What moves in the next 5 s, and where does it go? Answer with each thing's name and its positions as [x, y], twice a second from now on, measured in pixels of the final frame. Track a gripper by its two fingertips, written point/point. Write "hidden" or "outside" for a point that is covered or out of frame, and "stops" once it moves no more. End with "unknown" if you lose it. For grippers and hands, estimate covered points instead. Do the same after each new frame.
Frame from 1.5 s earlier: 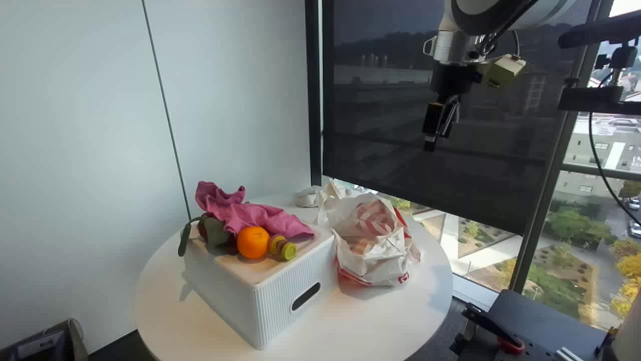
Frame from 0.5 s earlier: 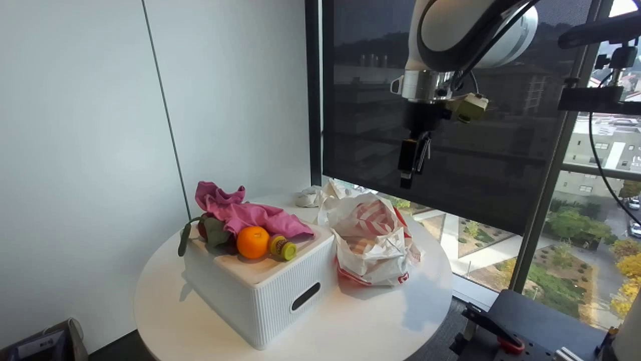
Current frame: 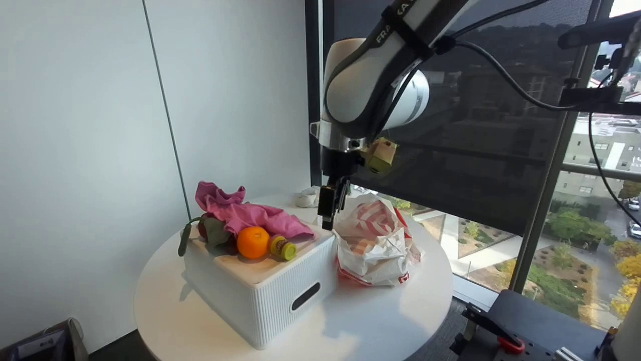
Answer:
small bottle with yellow-green cap: [281, 248] [282, 248] [283, 248] [282, 248] [293, 233] [333, 203] [376, 201] [382, 231] hidden hidden hidden
gripper: [339, 208]/[329, 226] [312, 216]/[296, 235] [299, 226]/[278, 244] [295, 252]/[278, 268] [291, 246]/[281, 255] [347, 190]/[340, 198] [383, 202]/[377, 211] [388, 235]/[383, 244] [376, 207]/[362, 224] [316, 210]/[297, 228] [258, 218]/[236, 238]

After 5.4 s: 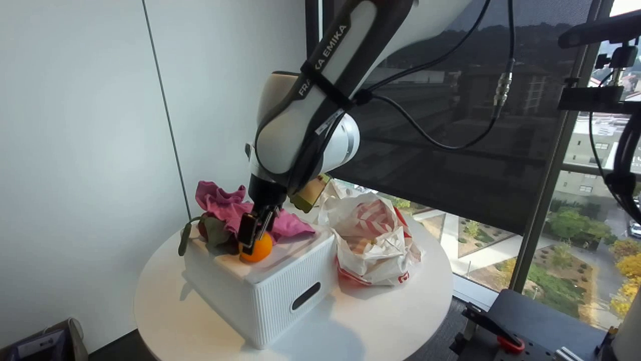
orange: [255, 246] [254, 245] [255, 244] [256, 243] [256, 243] [256, 243] [255, 242] [253, 241] [252, 241] [256, 239] [270, 233]
gripper: [265, 229]/[247, 251] [261, 236]/[244, 259] [263, 240]/[254, 253] [281, 204]/[280, 205] [321, 194]/[315, 197] [298, 231]/[283, 246] [284, 236]/[268, 258] [274, 231]/[255, 252] [265, 232]/[244, 253] [261, 235]/[243, 252] [275, 233]/[258, 250]

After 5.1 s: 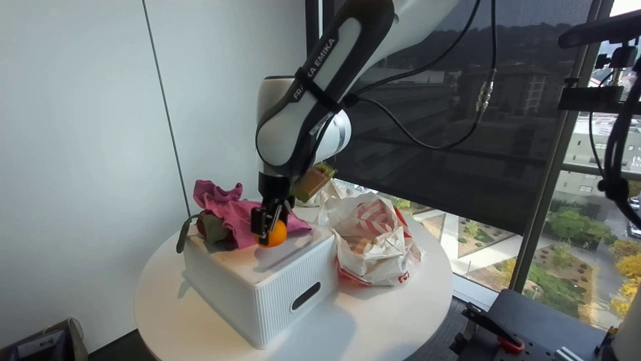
orange: [271, 232] [341, 171] [390, 206] [381, 221] [367, 232] [351, 244] [347, 240] stops
gripper: [281, 226]/[264, 243] [352, 161]/[339, 176] [405, 199]/[393, 214] [385, 213]/[377, 230] [376, 224]/[367, 242] [368, 214]/[356, 234] [313, 189]/[300, 209] [276, 205]/[260, 225] [271, 226]/[260, 244] [258, 231]/[255, 237] [271, 236]/[271, 237]

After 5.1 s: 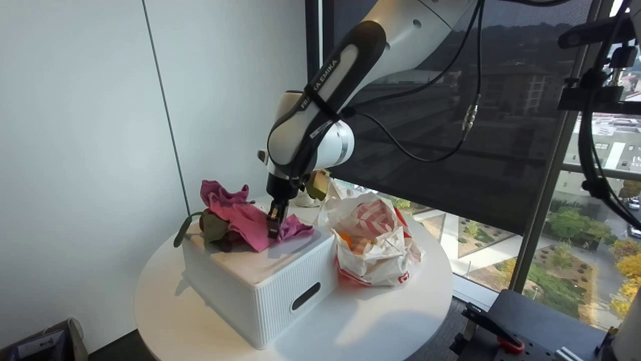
pink cloth: [251, 216] [259, 193] [270, 150] [308, 130] [330, 128] [358, 142] [380, 161] [384, 180] [379, 201] [371, 213] [364, 215]
gripper: [274, 235]/[273, 236] [272, 185]/[271, 187] [288, 117]/[287, 118] [310, 82]/[309, 83] [337, 79]/[336, 80] [370, 79]/[369, 81] [383, 114]/[382, 116] [397, 134]/[396, 136] [385, 163]/[384, 165] [371, 187]/[371, 189] [357, 186]/[356, 188]

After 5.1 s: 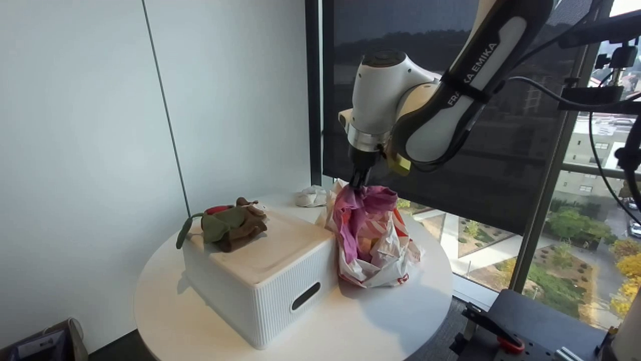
pink cloth: [362, 216] [360, 225] [362, 226] [360, 228] [353, 230] stops
gripper: [356, 190]/[356, 192] [357, 206]/[357, 208] [373, 203]/[372, 205] [366, 219]/[365, 221] [345, 224]/[344, 226] [360, 238]/[359, 240] [363, 218]/[355, 231] [331, 187]/[318, 207] [260, 192]/[238, 209] [238, 222]/[214, 240] [204, 218]/[181, 240]

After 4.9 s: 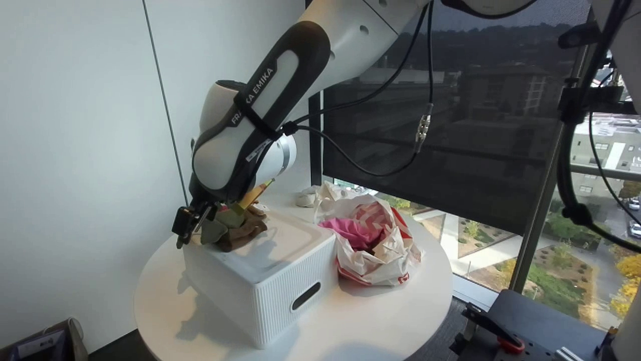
red plush radish with green leaves: [213, 222] [213, 222] [212, 223] [210, 225] [209, 196] [255, 154] [308, 112] [353, 137] [383, 195] [370, 216] [362, 223]
brown plush animal: [240, 227] [240, 227] [241, 227] [242, 227] [234, 221] [231, 219] stops
gripper: [207, 219]/[184, 240] [200, 205]/[183, 230] [222, 209]/[211, 234] [217, 216]/[211, 231] [211, 194]/[208, 199] [228, 112]/[225, 116] [306, 88]/[304, 91] [357, 128]/[354, 131] [385, 194]/[384, 197] [375, 211]/[374, 215] [362, 213]/[360, 217]

